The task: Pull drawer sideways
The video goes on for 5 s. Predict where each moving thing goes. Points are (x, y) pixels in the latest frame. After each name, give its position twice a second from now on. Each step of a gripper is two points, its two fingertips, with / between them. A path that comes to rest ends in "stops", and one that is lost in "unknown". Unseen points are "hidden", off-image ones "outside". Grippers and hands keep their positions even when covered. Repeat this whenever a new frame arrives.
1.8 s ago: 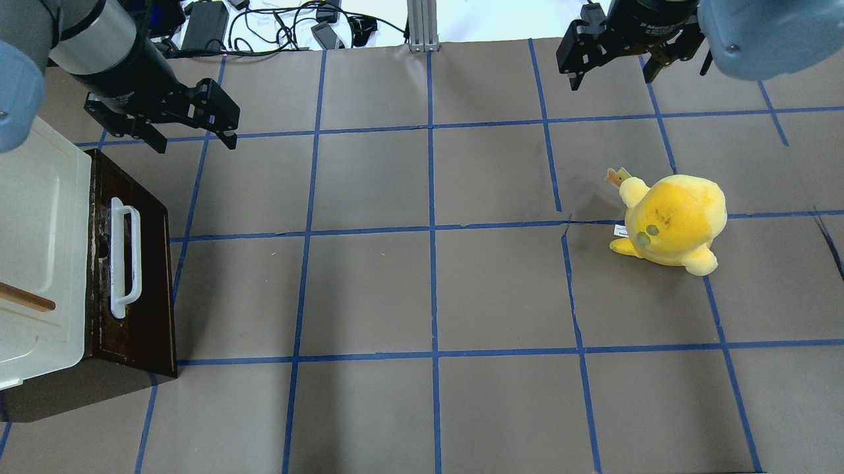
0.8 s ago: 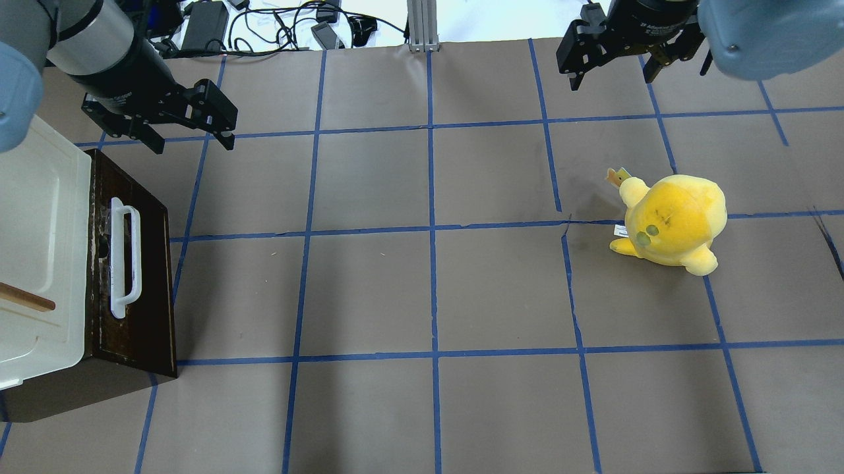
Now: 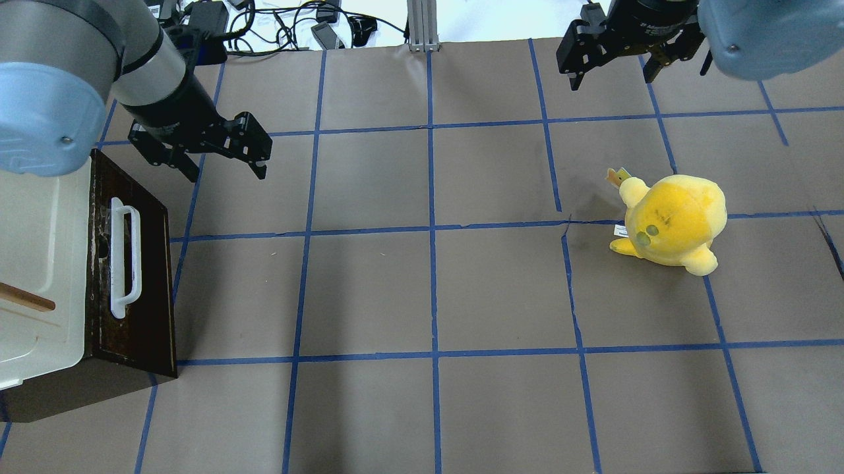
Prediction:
robot's left gripper: (200, 178)/(261, 174) (201, 219)/(259, 214) (191, 245)/(248, 245) (159, 247)/(215, 260) (142, 240)/(193, 265) (123, 222)/(168, 255) (122, 219)/(165, 254) (111, 221)/(156, 254) (109, 223)/(154, 254) (114, 234)/(146, 256) (121, 242)/(137, 253)

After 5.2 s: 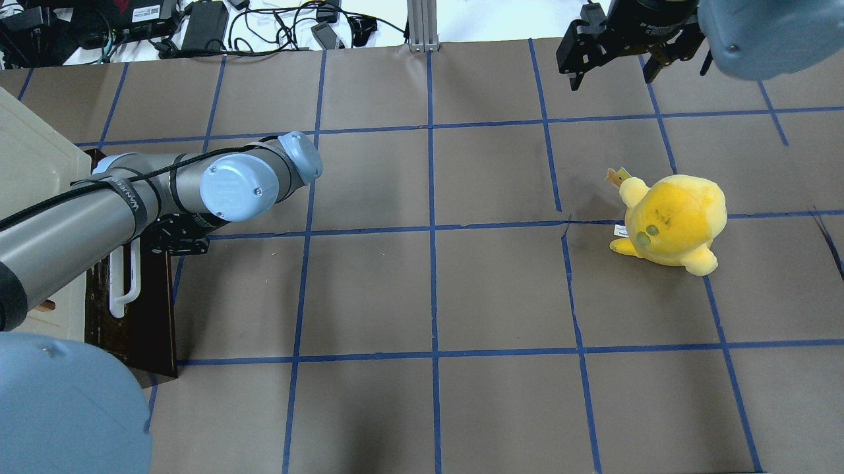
wooden drawer with white handle: (69, 269) (72, 267) (78, 266) (87, 264) (98, 262) (108, 260) (117, 259) (123, 258) stops
robot's left gripper: (123, 243)/(137, 252) (127, 243)/(140, 251) (134, 240)/(146, 249) (145, 238)/(157, 247) (157, 234)/(168, 243) (170, 231)/(181, 241) (179, 231)/(189, 240) (187, 230)/(196, 240) stops

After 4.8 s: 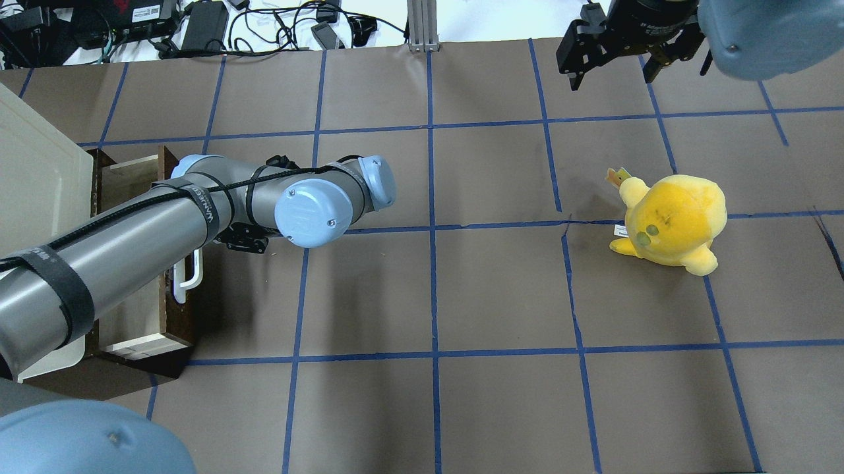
robot's left gripper: (187, 228)/(197, 238) (189, 228)/(198, 238) (191, 228)/(201, 238) (194, 228)/(203, 238) (194, 228)/(204, 238) (194, 227)/(204, 237) (196, 225)/(206, 235) (202, 226)/(211, 236) (206, 226)/(215, 236) (191, 197)/(226, 231) (148, 138)/(206, 176)

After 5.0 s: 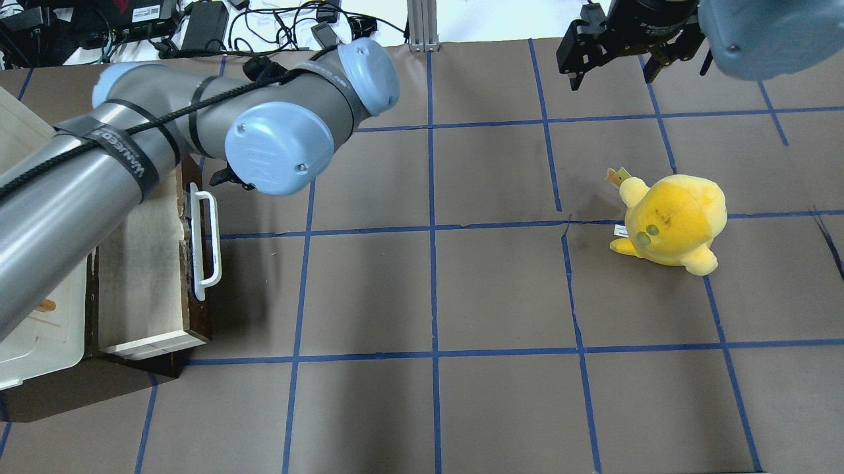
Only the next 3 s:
robot's left gripper: (154, 141)/(209, 180) (111, 134)/(193, 146) (120, 134)/(196, 117) (145, 109)/(216, 92) (185, 116)/(254, 99) stops

